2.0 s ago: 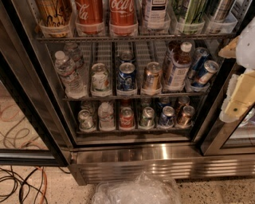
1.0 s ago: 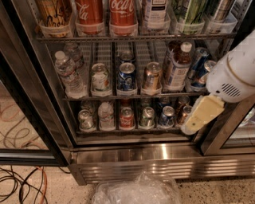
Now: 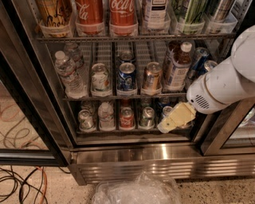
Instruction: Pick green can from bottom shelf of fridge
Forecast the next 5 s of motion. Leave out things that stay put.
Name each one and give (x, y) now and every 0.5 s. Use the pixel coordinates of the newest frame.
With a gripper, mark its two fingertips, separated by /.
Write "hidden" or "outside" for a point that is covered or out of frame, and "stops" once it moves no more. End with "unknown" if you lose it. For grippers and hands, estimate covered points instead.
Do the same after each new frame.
robot gripper: (160, 129)/(191, 91) (153, 133)/(187, 100) (142, 141)/(178, 116) (135, 143)/(174, 122) (135, 135)/(176, 117) (136, 131)/(179, 115) (139, 133)/(184, 120) (134, 132)/(177, 126) (133, 129)/(175, 123) (133, 127)/(174, 123) (129, 129)/(170, 127)

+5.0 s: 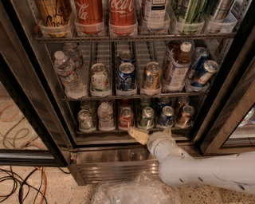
robot gripper: (129, 129)/(170, 127) (128, 132)/(168, 132) (130, 129)/(171, 130) (132, 128)/(163, 129) (134, 127)/(159, 129) (136, 126)/(157, 128) (136, 124)/(155, 126) (136, 124)/(155, 125) (136, 122)/(154, 123) (136, 120)/(154, 120) (137, 117)/(155, 118)

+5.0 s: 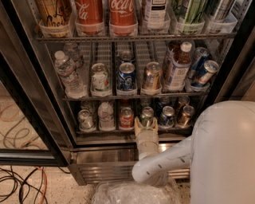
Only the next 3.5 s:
green soda can: (147, 117) (147, 117) (146, 117) (147, 115) (149, 112) (151, 113) (151, 120) (152, 125)
robot gripper: (137, 117)/(155, 118) (137, 115)/(155, 116) (137, 114)/(155, 115) (138, 113)/(155, 114) (140, 110)/(157, 111) (141, 111)/(160, 113) (140, 120)/(161, 121) (140, 126)/(162, 127)

